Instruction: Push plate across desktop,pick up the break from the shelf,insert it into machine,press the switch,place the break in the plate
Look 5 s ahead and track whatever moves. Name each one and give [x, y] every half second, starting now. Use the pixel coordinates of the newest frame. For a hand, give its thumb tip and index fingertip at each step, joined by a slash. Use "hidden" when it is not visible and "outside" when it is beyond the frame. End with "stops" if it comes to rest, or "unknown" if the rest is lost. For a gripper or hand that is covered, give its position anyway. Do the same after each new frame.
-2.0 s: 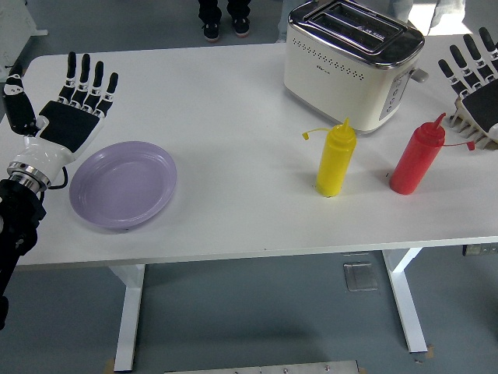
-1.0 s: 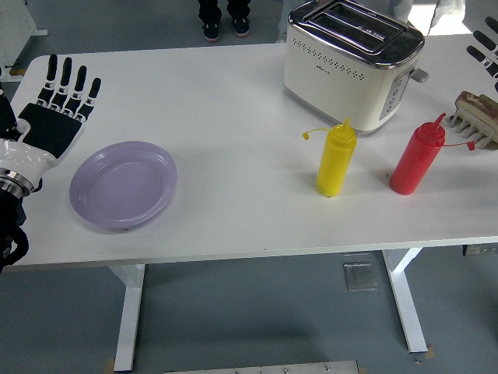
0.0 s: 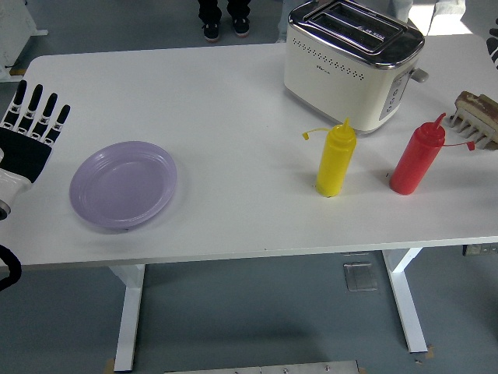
purple plate: [123, 185] [123, 185] [123, 185] [123, 185] [123, 185] [124, 185] [132, 186] [144, 190] [161, 192] [176, 195] [186, 196]
slice of bread: [480, 116] [480, 116] [480, 116] [480, 116] [480, 116] [480, 116] [480, 116] [480, 116] [479, 114] [479, 113] [478, 106]
left robot hand: [0, 97]/[23, 81] [0, 111]/[8, 98] [0, 126]/[1, 117] [0, 135]/[5, 129] [0, 136]/[17, 133] [3, 134]/[38, 134] [20, 133]/[64, 135] [41, 135]/[83, 138] [61, 134]/[103, 139] [81, 133]/[122, 139] [94, 132]/[135, 139]
right robot hand: [496, 58]/[495, 30] [488, 68]/[494, 42] [478, 87]/[488, 57] [470, 104]/[481, 72] [462, 115]/[475, 81] [467, 116]/[479, 84] [472, 113]/[479, 89] [475, 111]/[479, 94] [478, 109]/[483, 94] [484, 105]/[488, 90] [489, 95]/[493, 82]

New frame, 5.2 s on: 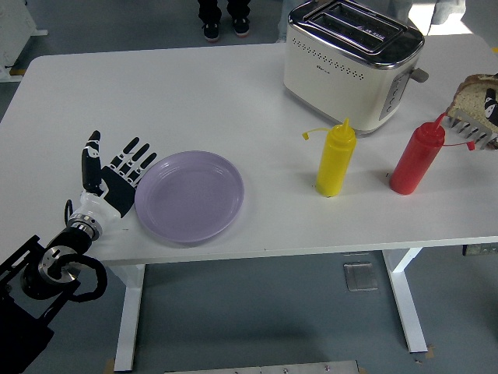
purple plate: [189, 196] [195, 198] [209, 202] [214, 204] [218, 206] stops
slice of bread: [478, 102] [477, 89] [475, 67] [468, 38] [444, 15] [411, 3] [386, 0] [363, 4] [357, 5] [362, 13] [361, 18]
left robot hand: [97, 132]/[138, 138] [105, 131]/[146, 139] [122, 131]/[161, 139] [130, 131]/[169, 140] [135, 130]/[174, 141] [122, 121]/[162, 130] [69, 105]/[115, 110] [30, 96]/[79, 98] [23, 96]/[73, 96] stops
right robot hand: [490, 90]/[495, 77] [496, 73]/[496, 62] [496, 54]/[496, 42] [496, 20]/[496, 10] [477, 3]/[479, 1] outside outside outside outside [373, 0]/[377, 0] [367, 0]/[372, 0]

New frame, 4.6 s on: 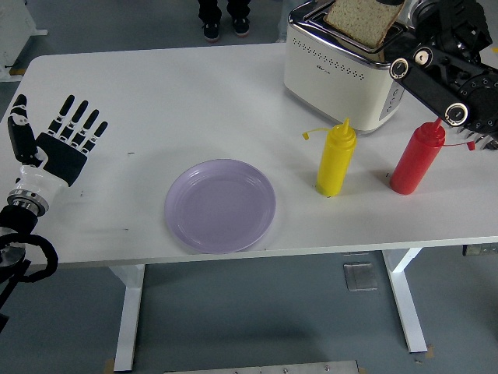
slice of bread: [363, 16] [360, 18] [354, 20] [346, 26] [340, 32] stops
left robot hand: [22, 95]/[72, 96] [23, 96]/[73, 97] [23, 97]/[73, 97] [22, 96]/[73, 96] [20, 96]/[71, 95] [19, 96]/[69, 94] [17, 96]/[67, 94] [13, 95]/[63, 92] [8, 95]/[59, 91] [6, 98]/[56, 92] [5, 100]/[56, 92]
right robot hand: [373, 0]/[377, 0] [366, 0]/[370, 0] [356, 1]/[361, 0] [348, 9]/[353, 1] [342, 20]/[345, 2] [337, 27]/[336, 2] [337, 16]/[334, 1] [349, 2]/[345, 0] [398, 0]/[394, 0] [445, 0]/[443, 0] [461, 47]/[454, 40]

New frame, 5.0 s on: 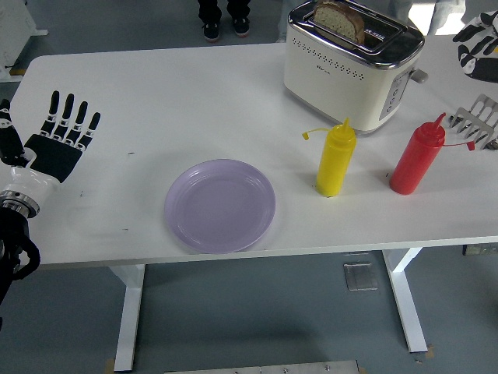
slice of bread: [339, 30] [339, 30] [339, 30] [339, 34] [338, 41] [338, 46] [338, 46] [338, 40] stops
gray toaster lever: [419, 76] [419, 76] [419, 76] [416, 81] [412, 91] [408, 99] [409, 98] [414, 87] [416, 83] stops
right robot hand: [461, 47]/[454, 40] [443, 61]/[431, 60] [430, 71]/[416, 73] [426, 77]/[412, 78] [423, 89]/[408, 89] [419, 98]/[405, 98] [421, 98]/[406, 98] [433, 78]/[418, 78] [435, 32]/[420, 28] [398, 5]/[388, 2] [357, 3]/[351, 0]

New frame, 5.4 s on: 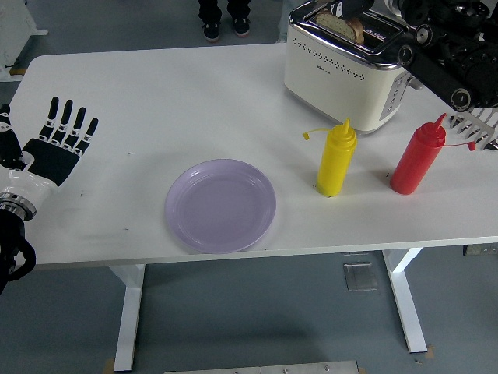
slice of bread: [338, 36] [338, 36] [338, 36] [338, 36] [339, 35] [341, 28] [343, 20] [343, 9] [339, 0] [328, 2] [290, 35]
right robot hand: [331, 6]/[328, 0] [328, 21]/[314, 8] [328, 33]/[305, 16] [329, 31]/[307, 15] [335, 24]/[326, 5] [340, 12]/[341, 1] [345, 2]/[348, 0] [347, 0]/[350, 0] outside outside [289, 2]/[286, 0]

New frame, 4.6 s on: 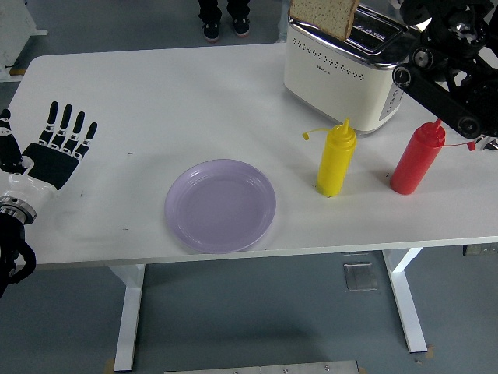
slice of bread: [325, 2] [282, 44] [228, 111] [215, 157] [208, 182] [215, 194] [218, 199] [221, 201] [223, 203] [221, 206] [220, 208]
left robot hand: [6, 110]/[54, 102] [6, 112]/[54, 104] [11, 112]/[59, 105] [17, 110]/[65, 104] [15, 109]/[63, 103] [12, 108]/[60, 101] [12, 108]/[60, 102] [6, 109]/[54, 103] [2, 108]/[51, 103] [1, 107]/[47, 99] [0, 104]/[43, 93]
right robot hand: outside [289, 2]/[286, 0] [230, 75]/[227, 58] [213, 123]/[212, 107] [208, 147]/[206, 131] [214, 161]/[212, 146] [216, 166]/[215, 152] [219, 169]/[217, 155] [221, 171]/[218, 156] [222, 171]/[217, 153] [224, 151]/[217, 134]

